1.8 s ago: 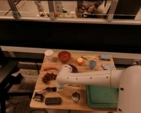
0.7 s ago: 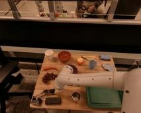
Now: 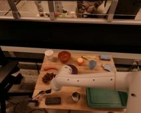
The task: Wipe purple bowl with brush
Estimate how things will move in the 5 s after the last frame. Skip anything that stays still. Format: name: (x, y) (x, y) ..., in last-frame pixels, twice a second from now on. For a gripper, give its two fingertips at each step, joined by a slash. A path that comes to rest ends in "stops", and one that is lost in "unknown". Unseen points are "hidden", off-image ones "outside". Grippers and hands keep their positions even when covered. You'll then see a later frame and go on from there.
small dark brush: (34, 102) (33, 101) (38, 97) (43, 93) hidden hidden hidden hidden hidden hidden hidden
robot's right gripper: (51, 90)/(50, 89) (46, 89)/(46, 88) (45, 87)/(45, 86) (44, 85)/(44, 84) (48, 83)/(48, 82) (54, 80)/(53, 79) (60, 77)/(60, 76) (63, 74)/(62, 73) (65, 69)/(65, 68) (66, 67)/(66, 65) (68, 66)/(68, 65)

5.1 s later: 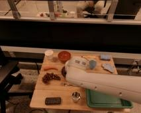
robot's right gripper: (68, 66)/(68, 65) (69, 66)/(69, 65) (71, 67)/(70, 66) (72, 67)/(72, 66) (72, 66)/(72, 65) (72, 65)/(72, 64) (68, 64)/(67, 63) (66, 67)/(66, 66) (66, 69)/(65, 68) (68, 68)/(68, 67) (70, 65)/(70, 64)

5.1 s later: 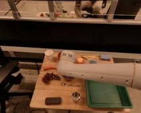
robot's right gripper: (70, 65)/(69, 64) (67, 65)/(66, 64) (64, 67)/(64, 66) (66, 69)/(66, 68) (69, 67)/(68, 66) (68, 64)/(68, 63) (65, 64)/(65, 63) (62, 67)/(62, 66) (66, 69)/(66, 68) (69, 69)/(69, 68) (68, 66)/(67, 65)

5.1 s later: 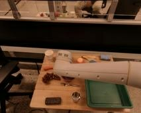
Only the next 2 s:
robot's right gripper: (67, 65)/(67, 64) (65, 66)/(65, 65) stops

